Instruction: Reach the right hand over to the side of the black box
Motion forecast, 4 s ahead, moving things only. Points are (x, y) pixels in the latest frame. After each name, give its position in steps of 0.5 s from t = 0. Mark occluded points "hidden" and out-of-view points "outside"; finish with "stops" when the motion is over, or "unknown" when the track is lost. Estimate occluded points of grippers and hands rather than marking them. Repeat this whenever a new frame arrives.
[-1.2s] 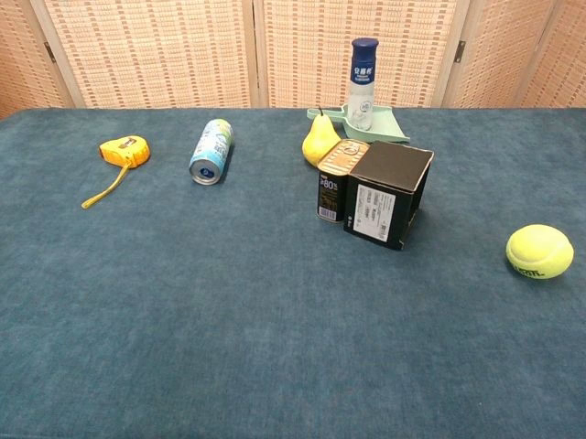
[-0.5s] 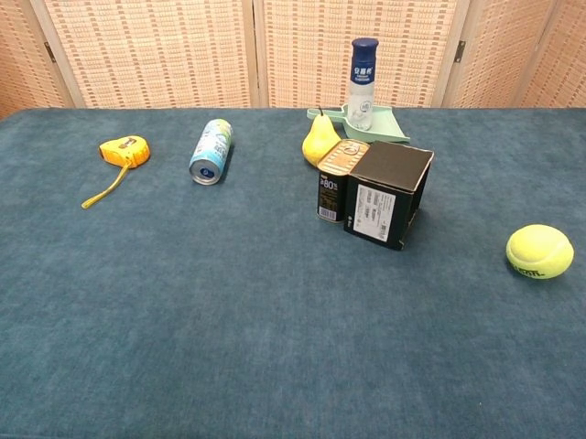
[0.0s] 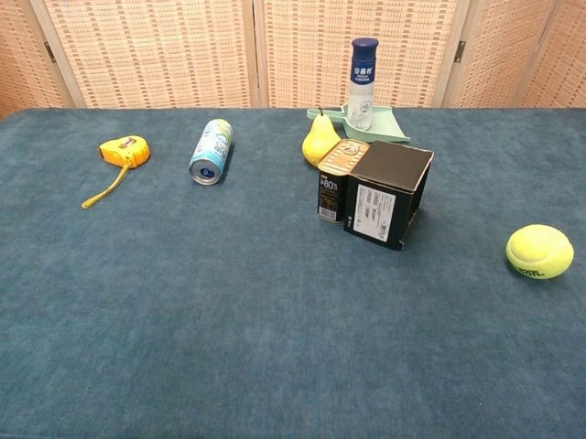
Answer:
yellow tennis ball: (539, 252) (539, 252) (539, 252) (488, 227) (460, 213) (439, 205) (426, 203) hidden hidden
right robot hand: hidden hidden hidden (564, 263) (520, 242) (482, 222) (473, 232) (468, 249) (470, 254)

